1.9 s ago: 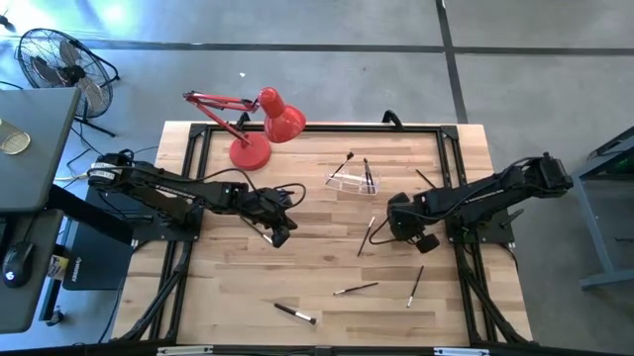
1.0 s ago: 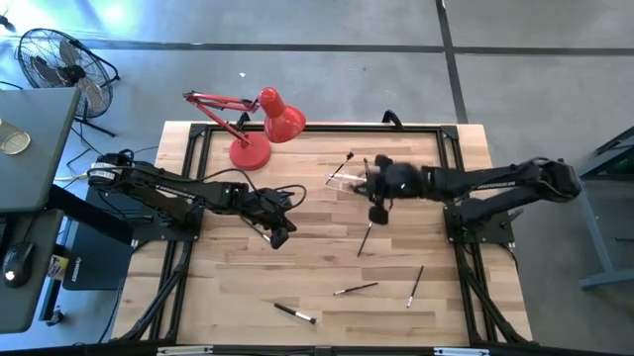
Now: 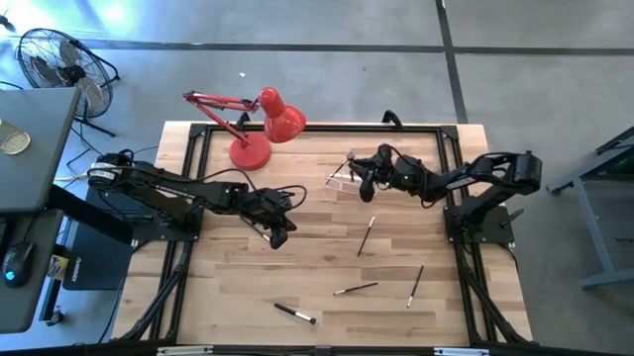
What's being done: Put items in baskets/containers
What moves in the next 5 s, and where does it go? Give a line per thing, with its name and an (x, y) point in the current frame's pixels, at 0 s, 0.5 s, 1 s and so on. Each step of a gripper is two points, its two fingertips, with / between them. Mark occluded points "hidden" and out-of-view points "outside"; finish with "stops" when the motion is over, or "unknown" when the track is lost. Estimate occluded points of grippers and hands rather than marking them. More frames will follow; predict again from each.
slim black and silver makeup brush: (257, 230) (257, 230) (257, 230) (257, 230) (257, 230) (257, 231) (258, 230) (260, 227) (266, 227) stops
robot's left gripper: (296, 229)/(296, 229) (296, 229)/(296, 229) (296, 230)/(296, 230) (264, 228)/(264, 228) (247, 221)/(245, 225) (249, 220)/(245, 227) (247, 227)/(246, 229) (248, 229)/(248, 230) (255, 231)/(255, 231) (256, 231)/(256, 231) (257, 227)/(257, 233)
robot's right gripper: (348, 165)/(350, 161) (351, 158)/(354, 153) (349, 190)/(349, 190) (339, 228)/(340, 228) (326, 242)/(326, 242) (322, 241)/(322, 241) (313, 232)/(313, 232) (297, 231)/(297, 229) (289, 233)/(291, 225) (293, 229)/(294, 228) (293, 228)/(293, 228)

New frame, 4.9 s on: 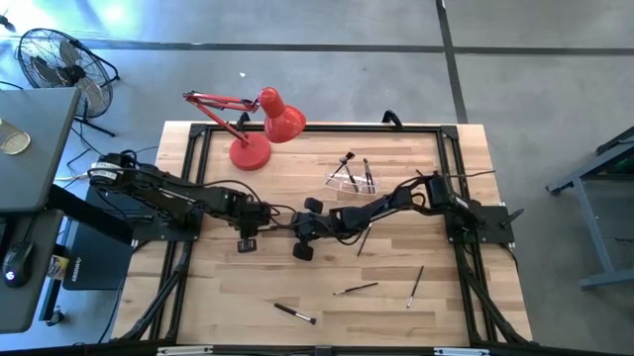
slim black and silver makeup brush: (269, 227) (271, 224) (272, 224) (276, 221) (296, 207) (312, 198) (322, 196) (332, 194) (339, 186) (345, 174) (349, 165)
robot's left gripper: (257, 228)/(257, 232) (258, 225)/(258, 232) (262, 226)/(262, 231) (262, 230)/(262, 230) (284, 228)/(284, 229) (313, 194)/(314, 194) (331, 191)/(332, 191) (343, 195)/(343, 195) (343, 195)/(345, 199) (329, 189)/(333, 195) (298, 172)/(302, 179)
robot's right gripper: (293, 229)/(293, 229) (291, 225)/(291, 225) (288, 226)/(288, 226) (290, 224)/(290, 223) (341, 219)/(341, 219) (348, 196)/(349, 195) (333, 188)/(334, 180) (332, 188)/(333, 181) (332, 185)/(332, 184) (334, 178)/(334, 177) (343, 156)/(343, 155)

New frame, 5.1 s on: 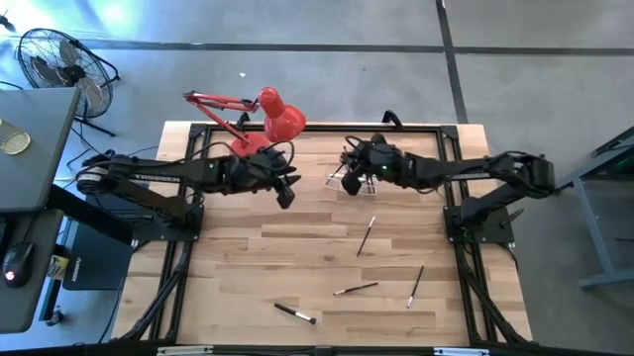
thick black and silver makeup brush: (295, 313) (295, 313) (295, 313) (295, 313) (295, 313) (295, 313) (295, 307) (294, 298) (286, 274) (295, 250) (318, 231)
robot's left gripper: (297, 169)/(301, 175) (292, 174)/(295, 181) (294, 181)/(297, 189) (297, 194)/(300, 202) (294, 252)/(292, 261) (289, 298)/(286, 307) (284, 300)/(282, 308) (279, 292)/(279, 294) (270, 267)/(271, 269) (280, 251)/(281, 252) (313, 233)/(314, 235)
robot's right gripper: (341, 157)/(342, 156) (342, 160)/(344, 157) (346, 162)/(348, 159) (355, 184)/(355, 184) (358, 192)/(358, 191) (360, 195)/(360, 194) (360, 195)/(360, 194) (359, 197)/(360, 196) (366, 224)/(366, 224) (365, 234)/(365, 233) (366, 234)/(366, 233)

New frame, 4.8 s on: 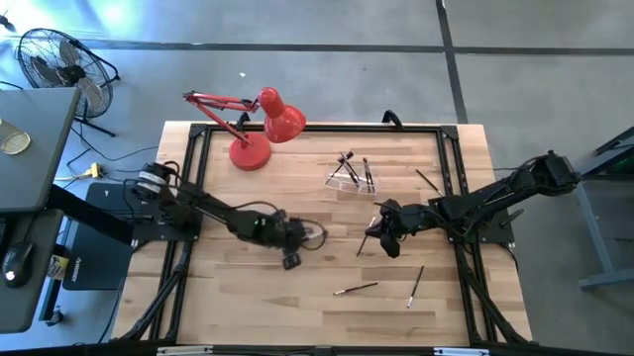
thick black and silver makeup brush: (307, 239) (331, 222) (345, 196) (354, 192) (357, 188) (361, 185) (363, 184) (363, 186) stops
robot's left gripper: (299, 240)/(299, 241) (326, 228)/(326, 229) (339, 205)/(339, 207) (351, 199)/(352, 201) (351, 194)/(351, 195) (352, 187)/(353, 189) (365, 195)/(366, 196) (365, 199)/(367, 207) (364, 195)/(367, 205) (369, 193)/(373, 203) (370, 195)/(371, 198)
robot's right gripper: (366, 234)/(366, 233) (365, 228)/(365, 228) (357, 208)/(358, 204) (354, 192)/(354, 185) (358, 181)/(359, 174) (363, 181)/(364, 174) (361, 181)/(362, 175) (360, 186)/(360, 184) stops

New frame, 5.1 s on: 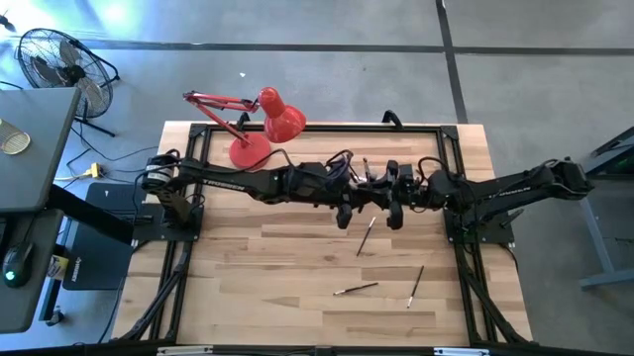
thick black and silver makeup brush: (362, 189) (360, 183) (344, 170) (340, 162) (343, 166) (346, 170) stops
robot's left gripper: (370, 195)/(371, 197) (360, 186)/(361, 188) (346, 172)/(347, 174) (343, 159)/(344, 161) (341, 159)/(345, 167) (340, 156)/(343, 162) (331, 206)/(331, 206) (287, 238)/(287, 238) (267, 218)/(267, 218) (249, 209)/(249, 209) (239, 208)/(239, 208)
robot's right gripper: (359, 190)/(359, 187) (368, 185)/(369, 181) (380, 183)/(381, 179) (384, 167)/(387, 164) (388, 155)/(391, 153) (383, 161)/(386, 159) (378, 175)/(380, 172) (377, 193)/(379, 190) (365, 220)/(365, 220) (367, 228)/(367, 228) (369, 232)/(375, 231)

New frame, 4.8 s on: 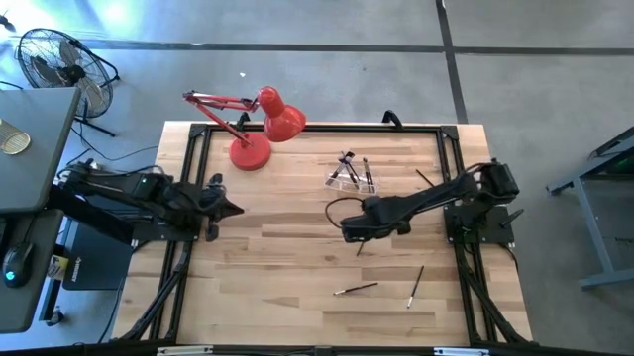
thin black and silver makeup brush: (367, 236) (367, 236) (367, 236) (367, 236) (367, 236) (368, 236) (371, 236) (371, 236) (371, 236) (361, 236) (352, 234)
robot's left gripper: (243, 211)/(243, 211) (236, 205)/(236, 206) (236, 206)/(236, 206) (236, 206)/(236, 206) (236, 206)/(236, 206) (236, 206)/(236, 206) (236, 206)/(236, 206) (236, 207)/(236, 207) (245, 206)/(245, 206) (283, 225)/(283, 225) (311, 226)/(311, 226)
robot's right gripper: (371, 231)/(374, 230) (367, 231)/(374, 231) (365, 233)/(372, 233) (366, 234)/(373, 234) (366, 234)/(373, 233) (368, 235)/(372, 234) (369, 237)/(369, 237) (369, 238)/(369, 237) (369, 237)/(369, 237) (360, 236)/(360, 236) (350, 234)/(350, 234)

